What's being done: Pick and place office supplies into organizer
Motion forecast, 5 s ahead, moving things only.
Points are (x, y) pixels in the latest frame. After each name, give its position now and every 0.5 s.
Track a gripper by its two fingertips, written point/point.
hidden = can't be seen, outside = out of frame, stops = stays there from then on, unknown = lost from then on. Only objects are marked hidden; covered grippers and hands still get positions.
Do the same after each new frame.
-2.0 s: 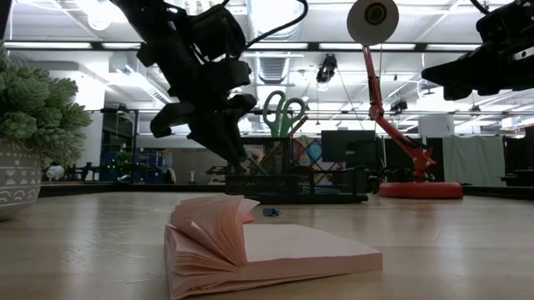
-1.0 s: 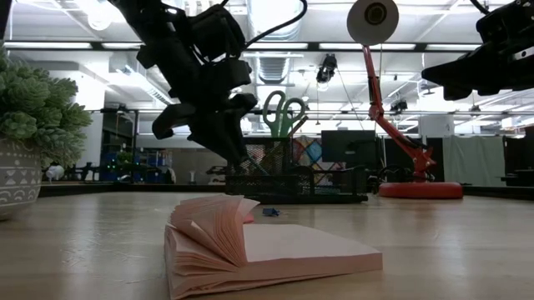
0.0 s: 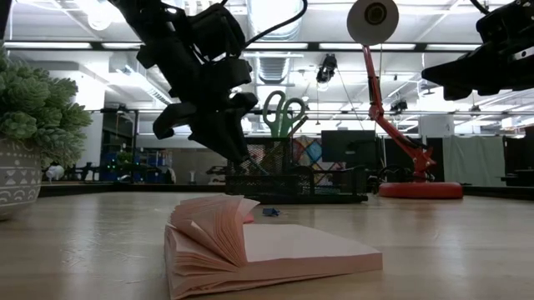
robot's left gripper: (245, 156)/(240, 159) (245, 156)/(240, 159) (245, 157)/(240, 159) (248, 155)/(237, 160) (248, 155)/(237, 160) (254, 142)/(242, 148) (254, 124)/(243, 125) (240, 112)/(224, 109) (238, 155)/(220, 154) (229, 185)/(205, 188) (234, 185)/(210, 189)

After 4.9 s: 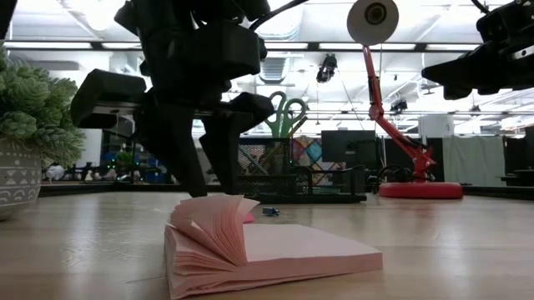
pink eraser: (231, 217) (231, 217) (231, 217) (232, 217) (232, 217) (231, 217) (232, 216) (238, 209) (238, 190) (250, 177) (261, 165)
robot's left gripper: (231, 185)/(207, 190) (240, 206)/(216, 213) (228, 207)/(203, 212) (226, 217)/(201, 221) (226, 221)/(207, 224) (218, 222)/(213, 223) (221, 209)/(217, 210) (226, 196)/(222, 197) (227, 185)/(223, 185) (243, 165)/(240, 165) (253, 161)/(251, 162)

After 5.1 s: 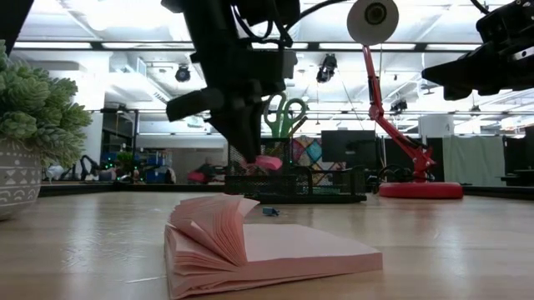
pink eraser: (263, 163) (260, 159) (258, 157) (260, 160) (261, 164) (260, 168) (260, 168) (260, 171) (257, 182) (255, 192) (255, 192)
robot's left gripper: (254, 157)/(252, 158) (254, 143)/(253, 144) (247, 150)/(246, 151) (249, 154)/(248, 156) (249, 160)/(248, 162) (250, 163)/(249, 164) (250, 163)/(249, 164) (250, 163)/(249, 164) (250, 162)/(248, 165) (252, 160)/(248, 167) (255, 157)/(250, 163)

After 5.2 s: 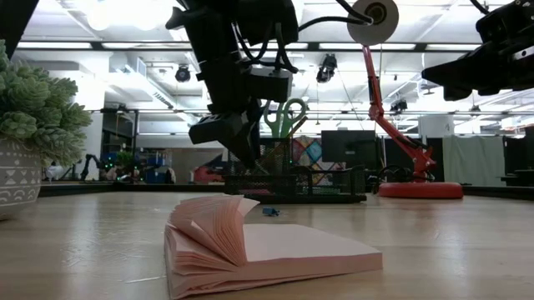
robot's left gripper: (255, 157)/(250, 163) (263, 143)/(259, 150) (280, 119)/(282, 116) (270, 121)/(268, 120) (255, 108)/(245, 108) (235, 83)/(218, 85) (229, 51)/(208, 56) (214, 75)/(181, 87) (213, 137)/(172, 155) (221, 181)/(179, 200) (225, 146)/(177, 163)
robot's right gripper: (423, 76)/(423, 76) (423, 76)/(423, 76) (423, 75)/(422, 75) (423, 68)/(423, 68) (420, 69)/(420, 69) (420, 55)/(419, 55) (420, 55)/(419, 55) (420, 56)/(419, 56) stops

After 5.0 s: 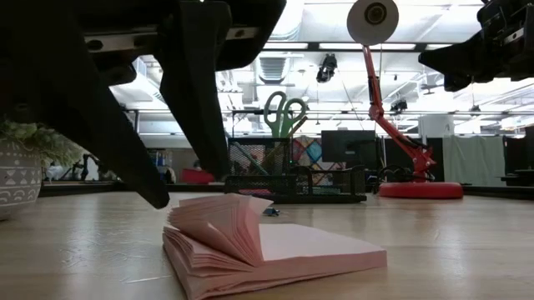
pink sticky note pad: (266, 249) (266, 249) (271, 249) (292, 246) (296, 246) (304, 244) (312, 241) (321, 239) (315, 237) (322, 213) (333, 177)
robot's left gripper: (225, 146)/(177, 163) (228, 163)/(185, 180) (226, 193)/(183, 213) (246, 197)/(206, 217) (251, 185)/(211, 204) (262, 175)/(224, 193) (266, 183)/(230, 198) (271, 194)/(237, 209) (259, 200)/(257, 201) (276, 162)/(276, 162) (302, 116)/(302, 116)

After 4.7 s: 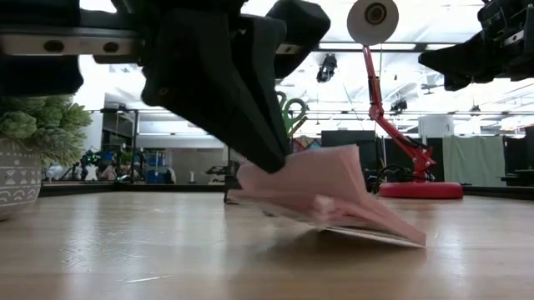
pink sticky note pad: (326, 197) (337, 163) (344, 134) (347, 114) (344, 112) (338, 114) (331, 122) (327, 136) (325, 148) (323, 152) (324, 168)
robot's left gripper: (284, 142)/(284, 142) (308, 107)/(308, 107) (318, 103)/(318, 103) (335, 81)/(335, 81) (335, 89)/(335, 89) (331, 98)/(331, 98) (326, 107)/(326, 107) (322, 118)/(322, 118) (320, 139)/(320, 139) (318, 144)/(318, 144) (318, 162)/(318, 162)

